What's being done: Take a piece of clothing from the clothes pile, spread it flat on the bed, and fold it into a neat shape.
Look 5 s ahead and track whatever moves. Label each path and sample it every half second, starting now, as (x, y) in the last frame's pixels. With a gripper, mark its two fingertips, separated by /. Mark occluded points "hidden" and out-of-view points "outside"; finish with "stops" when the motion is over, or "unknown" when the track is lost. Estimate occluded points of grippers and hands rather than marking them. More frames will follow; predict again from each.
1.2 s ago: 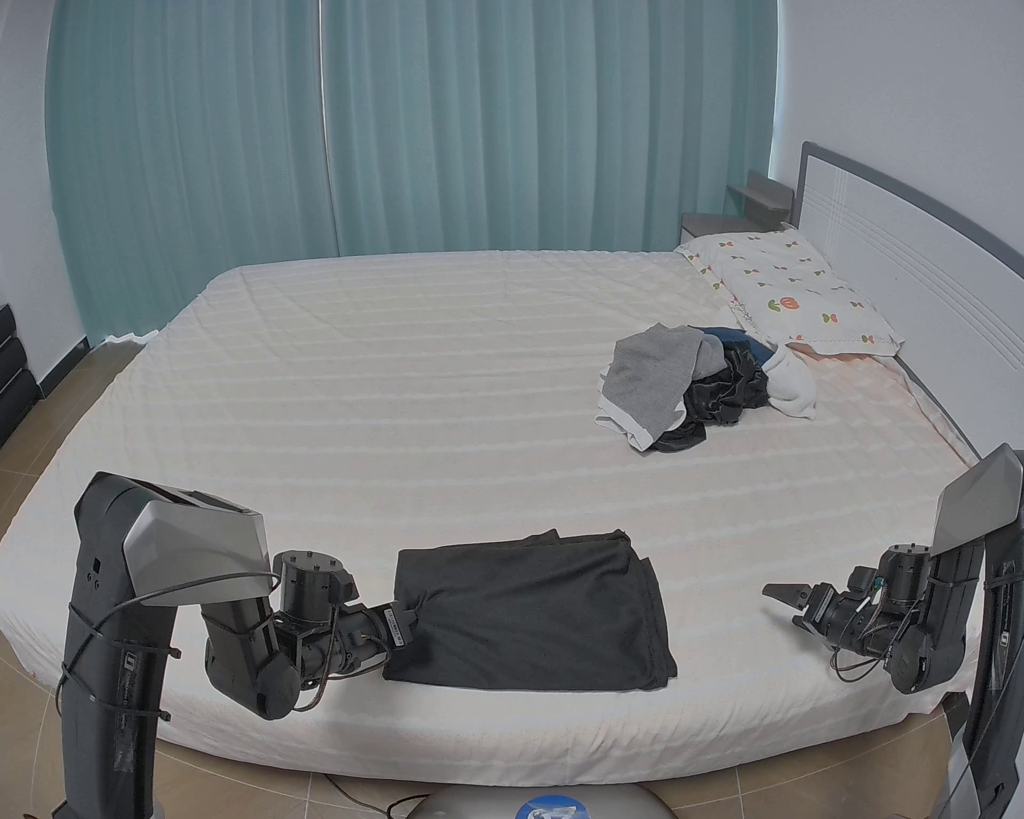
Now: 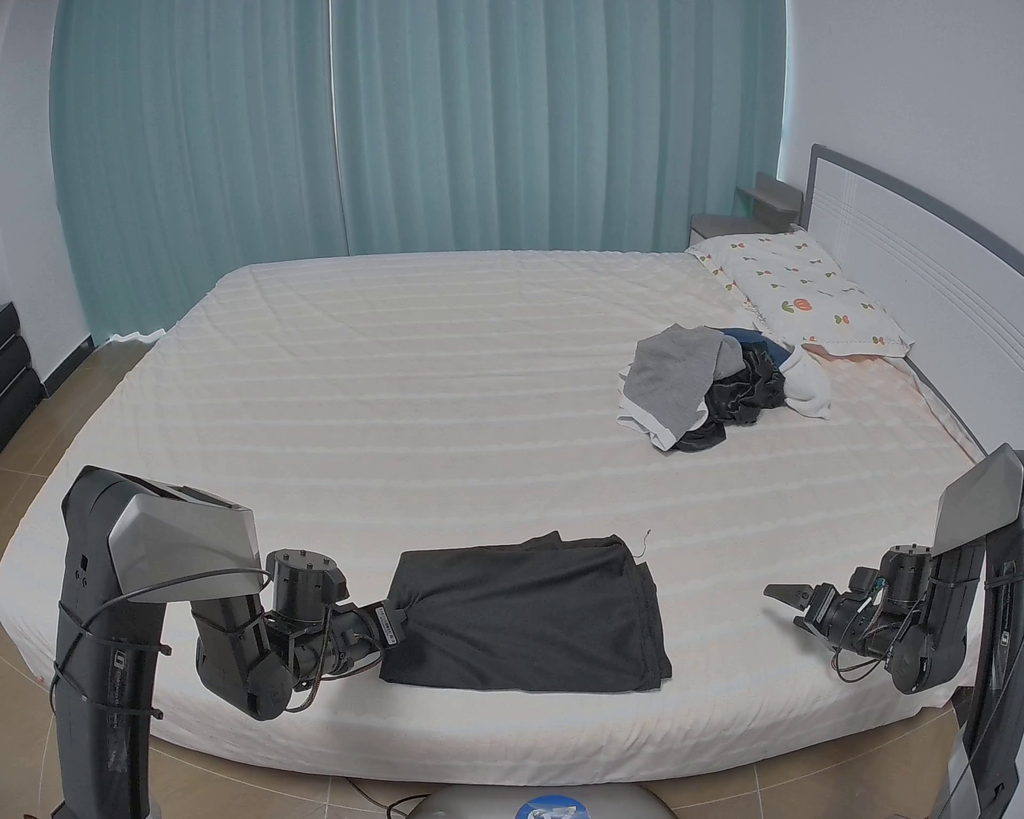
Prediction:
robot's left gripper: (395, 613)/(399, 611) (391, 613)/(395, 612) (391, 616)/(395, 615) (392, 623)/(396, 622) (368, 631)/(425, 610) (359, 594)/(413, 565) (308, 526)/(362, 490) (210, 473)/(271, 437) (82, 493)/(146, 467) (7, 599)/(68, 603) outside/(38, 645)
robot's right gripper: (769, 585)/(797, 615) (771, 583)/(799, 613) (772, 582)/(800, 612) (771, 583)/(799, 612) (771, 583)/(799, 613) (775, 573)/(804, 603) (806, 506)/(837, 540) (874, 519)/(906, 544) (937, 658)/(965, 637) (930, 759)/(977, 695) (957, 705)/(1014, 661)

